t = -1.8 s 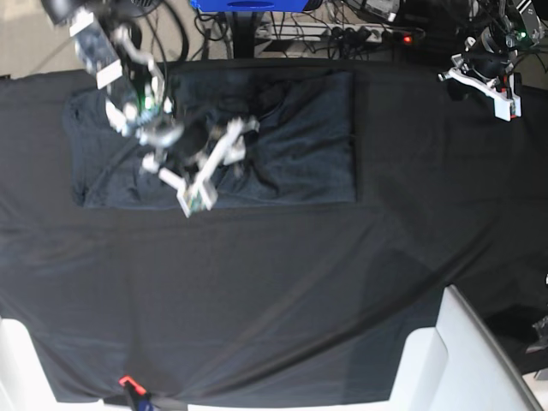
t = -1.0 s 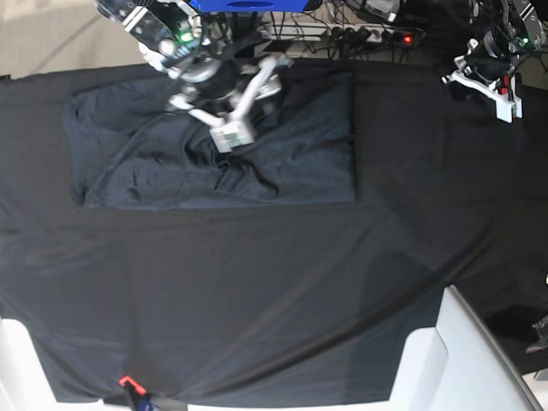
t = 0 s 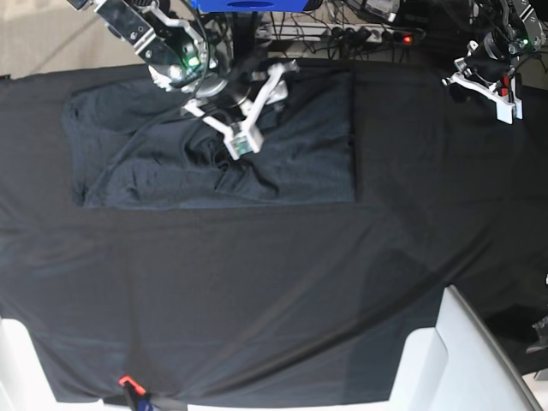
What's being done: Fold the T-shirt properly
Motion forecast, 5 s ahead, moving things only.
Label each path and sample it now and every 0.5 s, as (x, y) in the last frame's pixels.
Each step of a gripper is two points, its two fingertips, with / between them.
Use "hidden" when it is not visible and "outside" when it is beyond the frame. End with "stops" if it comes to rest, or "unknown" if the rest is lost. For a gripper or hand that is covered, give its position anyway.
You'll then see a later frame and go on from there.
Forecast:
robot's right gripper: (282, 111)/(251, 121) (265, 116)/(264, 117) (247, 99)/(246, 100) (247, 93)/(246, 94) (228, 107)/(227, 107) (211, 103)/(187, 105) (233, 80)/(232, 80) (243, 87)/(242, 87) (252, 73)/(251, 73) (238, 90)/(237, 90) (108, 177)/(88, 175)

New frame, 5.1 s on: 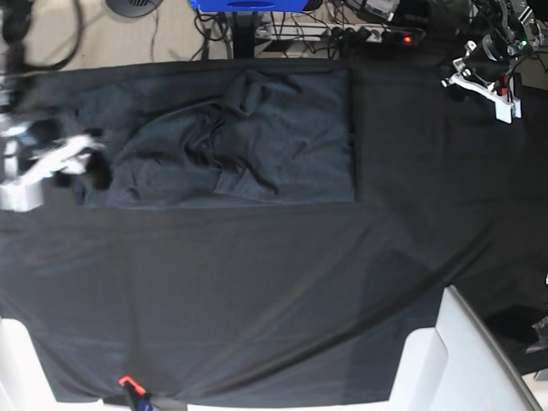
dark navy T-shirt: (216, 140) (216, 140) (216, 140) (217, 140) (218, 140) (219, 140) (225, 140) (233, 139) (247, 139) (282, 138) (289, 138)
robot's right gripper: (97, 194)/(65, 189) (67, 151)/(38, 144) (87, 133)/(55, 129) (97, 143)/(66, 139) (119, 146)/(87, 144) (144, 141)/(112, 143) (156, 134)/(133, 135) (148, 126)/(146, 126) (162, 147)/(159, 148) (260, 132)/(258, 133) (294, 132)/(291, 134)

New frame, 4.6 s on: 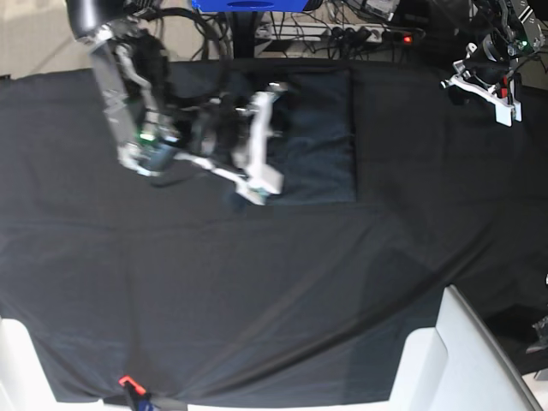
robot's left gripper: (457, 102)/(457, 102) (459, 102)/(458, 102) (475, 103)/(474, 103) (477, 103)/(477, 103) (479, 93)/(479, 93) (479, 95)/(479, 95) (480, 100)/(480, 100) (480, 103)/(480, 103) (480, 101)/(479, 101) (481, 109)/(481, 109) (480, 109)/(480, 109)
robot's right gripper: (286, 131)/(283, 133) (296, 129)/(293, 130) (303, 136)/(300, 137) (312, 144)/(309, 145) (312, 140)/(309, 141) (327, 129)/(301, 142) (348, 112)/(324, 131) (368, 93)/(348, 119) (271, 169)/(245, 182) (237, 151)/(235, 151) (255, 147)/(254, 147)

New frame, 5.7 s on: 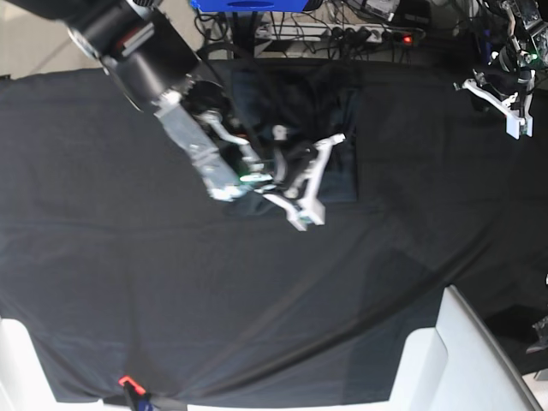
robot's left gripper: (479, 108)/(479, 108) (480, 108)/(480, 108) (479, 108)/(479, 108) (479, 102)/(479, 102) (479, 103)/(479, 103) (479, 104)/(479, 104) (479, 103)/(479, 103) (490, 91)/(490, 91) (435, 107)/(434, 107) (414, 83)/(409, 82) (384, 112)/(368, 106)
robot's right gripper: (322, 165)/(321, 165) (350, 208)/(349, 209) (301, 179)/(301, 179) (250, 199)/(249, 200) (278, 149)/(277, 149) (268, 108)/(267, 108) (249, 92)/(248, 92) (287, 93)/(287, 94) (294, 125)/(293, 126) (196, 163)/(195, 164) (196, 128)/(195, 128)

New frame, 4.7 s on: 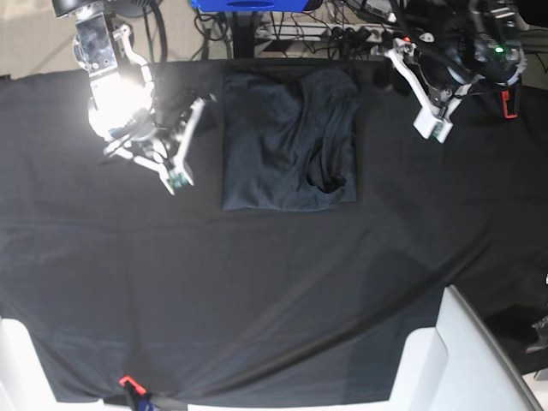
robot's left gripper: (393, 93)/(376, 87) (386, 112)/(369, 106) (380, 104)/(364, 101) (368, 105)/(353, 103) (364, 95)/(349, 93) (357, 94)/(356, 94) (360, 87)/(359, 87) (360, 83)/(359, 83) (375, 86)/(358, 83) (410, 143)/(386, 145) (370, 196)/(349, 209)
robot's right gripper: (183, 140)/(183, 140) (198, 129)/(197, 129) stops

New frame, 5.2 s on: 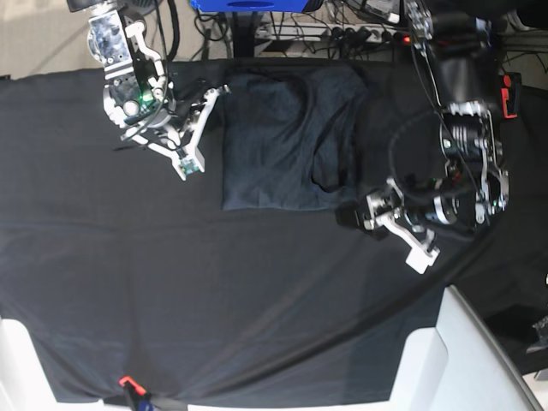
robot's left gripper: (366, 210)/(343, 221) (365, 206)/(341, 214) (366, 203)/(341, 212) (347, 204)/(321, 209) (337, 199)/(335, 200) (339, 201)/(337, 201) (338, 191)/(336, 192) (353, 192)/(350, 193) (352, 175)/(350, 176) (357, 177)/(355, 178) (359, 180)/(357, 181)

